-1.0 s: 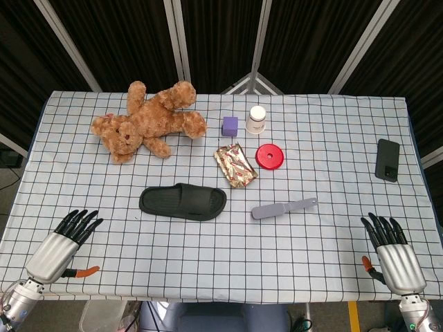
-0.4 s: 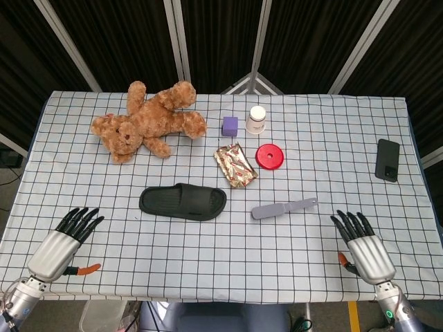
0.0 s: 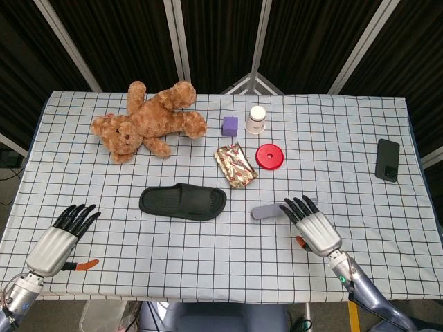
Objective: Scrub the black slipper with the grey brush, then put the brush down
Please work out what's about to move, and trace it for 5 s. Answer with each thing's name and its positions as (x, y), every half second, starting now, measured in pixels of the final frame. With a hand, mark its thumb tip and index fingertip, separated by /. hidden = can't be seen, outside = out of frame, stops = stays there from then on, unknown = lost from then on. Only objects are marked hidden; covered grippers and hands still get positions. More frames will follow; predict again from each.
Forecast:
grey brush: (282, 208) (282, 208) (282, 208) (283, 209) (283, 211) (274, 207) (248, 204) (210, 209) (197, 206) (204, 196) (221, 193)
left robot hand: (98, 261)/(100, 212) (96, 255)/(97, 207) (95, 252)/(95, 204) (96, 252)/(95, 205) (100, 254)/(103, 208) (123, 252)/(132, 211) (147, 244)/(161, 209) stops
right robot hand: (297, 237)/(280, 205) (272, 225)/(254, 201) (266, 218)/(253, 199) (266, 218)/(255, 200) (264, 219)/(254, 200) (255, 216)/(244, 197) (229, 214)/(217, 195) (191, 220)/(182, 200) (177, 215)/(171, 193) (185, 203)/(175, 185) (201, 199)/(195, 181)

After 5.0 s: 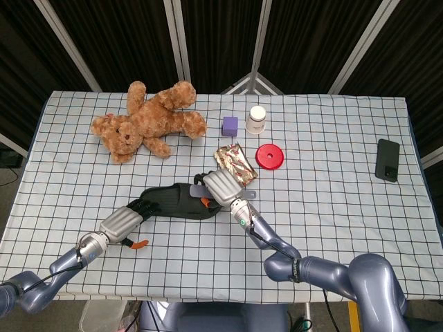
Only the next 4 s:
grey brush: (221, 193) (203, 204) (210, 200) (225, 194) (249, 194) (273, 208) (283, 216) stops
left robot hand: (148, 241)/(161, 210) (148, 242)/(160, 210) (147, 243)/(159, 211) (147, 244)/(159, 211) (147, 249)/(158, 206) (136, 254)/(145, 205) (128, 255)/(135, 206) (124, 255)/(132, 206) (122, 258)/(129, 208)
right robot hand: (201, 199)/(195, 181) (183, 212)/(175, 192) (191, 205)/(184, 187) (206, 196)/(200, 178) (230, 197)/(223, 179) (253, 213)/(245, 196) (263, 221)/(249, 202) (262, 221)/(243, 195) (262, 224)/(242, 197)

